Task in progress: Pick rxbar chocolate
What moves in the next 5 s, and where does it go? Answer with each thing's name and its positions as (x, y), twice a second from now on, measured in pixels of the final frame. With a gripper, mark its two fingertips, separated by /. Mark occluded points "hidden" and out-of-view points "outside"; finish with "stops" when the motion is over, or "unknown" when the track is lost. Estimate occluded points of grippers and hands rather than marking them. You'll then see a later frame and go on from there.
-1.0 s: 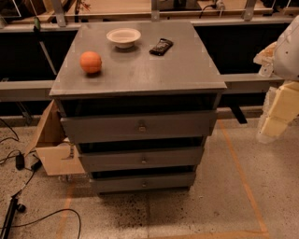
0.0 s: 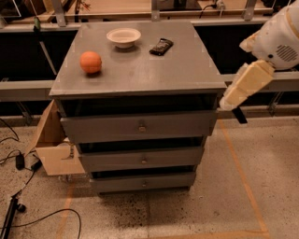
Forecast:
robot gripper: (225, 108)/(221, 103) (199, 72)/(197, 68) (188, 55)/(186, 51) (182, 46)/(180, 42) (176, 44)/(174, 40) (167, 40)/(166, 36) (157, 42)/(156, 37) (150, 46)/(150, 42) (147, 50)/(147, 46) stops

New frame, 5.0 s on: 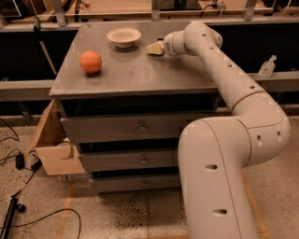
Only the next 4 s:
black rxbar chocolate bar: (159, 47) (158, 47) (157, 47) (157, 47) (157, 47) (173, 31) (188, 16) (185, 18) (166, 39)
robot gripper: (148, 52)/(147, 48) (148, 51)/(147, 47) (147, 51)/(146, 47) (147, 51)/(146, 47) (148, 51)/(147, 47) (164, 36)/(162, 32) (177, 21)/(176, 15) (176, 16)/(175, 10) (164, 23)/(163, 17)

